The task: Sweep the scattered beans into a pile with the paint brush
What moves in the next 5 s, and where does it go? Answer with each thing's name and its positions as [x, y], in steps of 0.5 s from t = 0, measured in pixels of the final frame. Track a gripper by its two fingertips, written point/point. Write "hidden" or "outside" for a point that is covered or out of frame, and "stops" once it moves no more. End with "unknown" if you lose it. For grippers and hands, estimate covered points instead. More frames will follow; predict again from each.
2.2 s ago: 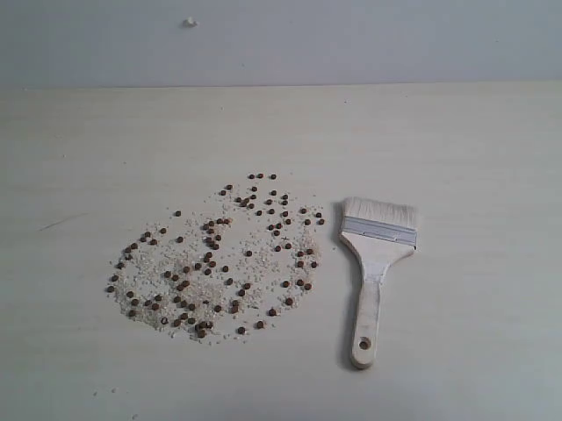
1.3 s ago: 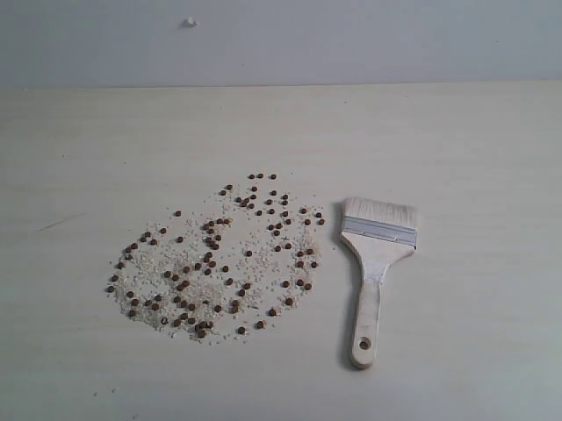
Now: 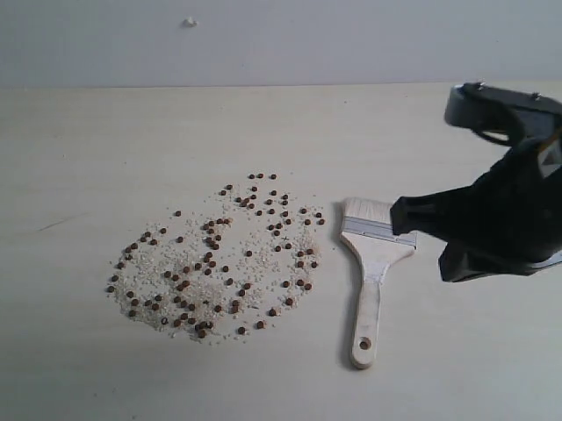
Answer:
white wooden paint brush: [375, 268] [375, 268] [375, 268] [375, 268] [375, 268] [376, 268] [386, 267] [392, 255] [391, 226] [388, 193] [384, 164]
robot's right gripper: [447, 268]/[448, 268] [395, 292]/[395, 292] [366, 286]/[394, 292] [346, 294]/[398, 310] [345, 277]/[391, 290] [351, 292]/[397, 303] [375, 297]/[404, 301] [385, 281]/[413, 281] [378, 239]/[406, 237] [373, 199]/[401, 194] [371, 183]/[398, 176]

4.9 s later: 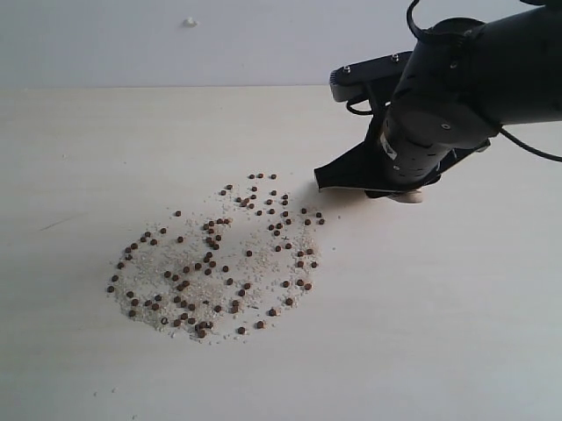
white wooden paint brush: [386, 167] [377, 152] [367, 138] [362, 129] [361, 126] [354, 121] [345, 114] [308, 105] [254, 109] [242, 129] [243, 133]
robot's left gripper: outside outside [19, 76]/[37, 92] [196, 106]/[219, 170] [252, 72]/[271, 131] [256, 96]/[263, 117] [260, 107]/[264, 119] [224, 103]/[230, 113] [188, 106]/[191, 112] [178, 143]/[180, 149] [178, 143]/[179, 149]
robot's right gripper: [370, 185]/[397, 178] [365, 162]/[391, 154] [362, 154]/[388, 144] [360, 117]/[389, 106] [354, 120]/[383, 109] [349, 116]/[378, 106] [311, 58]/[376, 33] outside outside [247, 61]/[291, 26] [265, 79]/[296, 46]

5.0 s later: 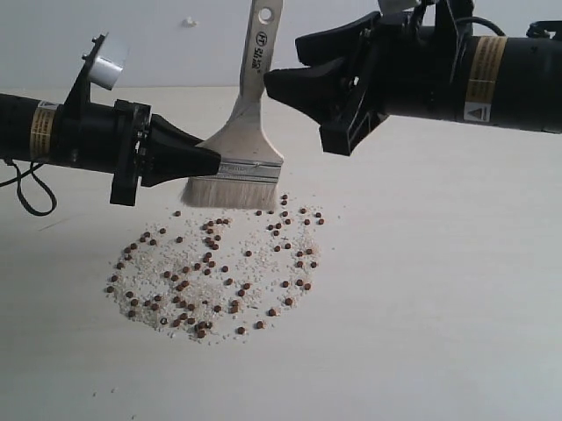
white wooden paint brush: [243, 133] [243, 134] [255, 133] [260, 135] [261, 135] [265, 137] [271, 142] [308, 122] [357, 92] [351, 83] [346, 74]
robot's left gripper: [178, 143]/[179, 149] [178, 143]/[179, 150] [191, 148]/[192, 155] [193, 148]/[194, 155] [193, 148]/[194, 155] [195, 149]/[196, 157] [203, 152]/[204, 159] [190, 124]/[195, 144] [94, 68]/[94, 68] outside outside
robot's right gripper: [263, 83]/[294, 50] [278, 121]/[301, 89] [272, 98]/[289, 78] [260, 116]/[275, 96] [251, 107]/[265, 89] [251, 103]/[266, 88] [256, 98]/[261, 92] [265, 74]/[269, 72] [355, 36]/[363, 35] [300, 48]/[308, 45] [291, 44]/[300, 40]

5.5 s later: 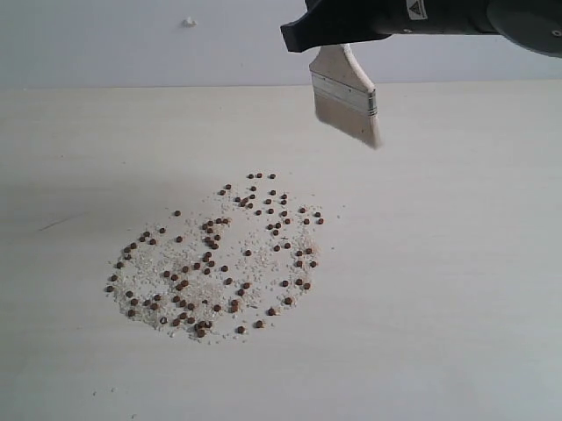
white wooden paint brush: [341, 66] [316, 35] [308, 81] [261, 142] [269, 132] [277, 121] [278, 150] [271, 179] [258, 191] [338, 170] [297, 212]
brown beans and white grains: [218, 265] [218, 265] [218, 265] [218, 266] [215, 272] [212, 278] [211, 280] [209, 282] [204, 285] [202, 285] [195, 286]
robot's right gripper: [311, 1]/outside outside [286, 60]/[291, 53] [234, 123]/[238, 117] [145, 162]/[150, 155] [251, 85]/[257, 80] [298, 121]/[305, 117] [244, 152]/[252, 149] [225, 139]/[234, 136] [341, 130]/[350, 127] [293, 175]/[302, 173]

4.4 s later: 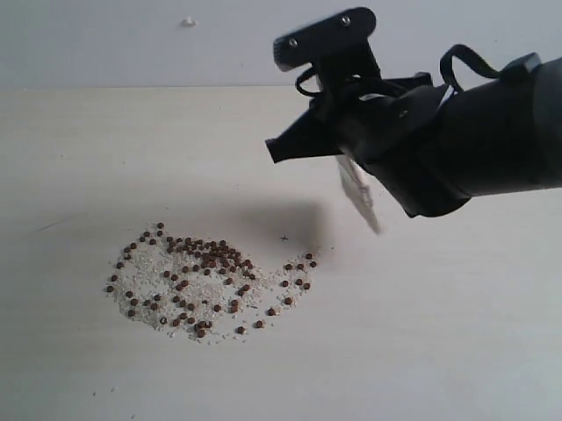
white wooden paint brush: [346, 161] [305, 203] [268, 235] [250, 209] [240, 167] [217, 179] [194, 190] [185, 196] [197, 191] [208, 187] [169, 191]
brown beans and white grains: [204, 285] [196, 286] [189, 286] [183, 286] [183, 286] [184, 286] [185, 287] [187, 287] stops
robot's right gripper: [323, 109]/[332, 105] [305, 168]/[315, 166] [247, 188]/[257, 186] [243, 143]/[254, 142] [188, 109]/[199, 104] [143, 133]/[154, 136] [108, 173]/[119, 175] [184, 148]/[195, 150] [133, 147]/[144, 150] [207, 160]/[216, 163] [135, 129]/[146, 128]

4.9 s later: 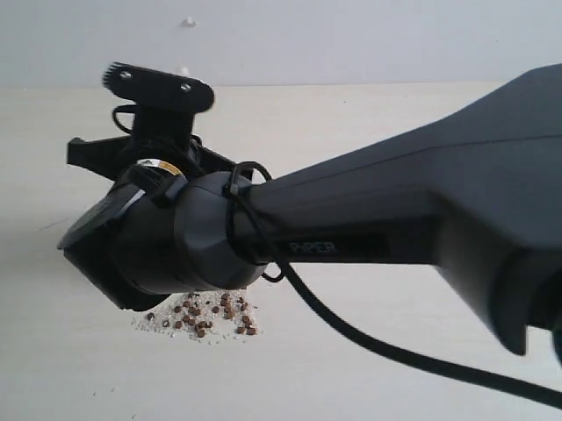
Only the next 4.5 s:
white wooden paint brush: [176, 175] [142, 254] [153, 275] [175, 233] [185, 176] [192, 145] [185, 204] [200, 185] [256, 138] [197, 281]
brown beans and white grains: [190, 289] hidden hidden hidden hidden [217, 282] [217, 289] stops
robot's right gripper: [167, 133]/[178, 135] [104, 194]/[117, 193] [148, 218]/[159, 217] [173, 197]/[184, 195] [148, 72]/[159, 64] [159, 135]/[160, 125] [157, 207]/[158, 198] [153, 171]/[154, 162] [208, 93]/[214, 85] [115, 322]/[117, 308]

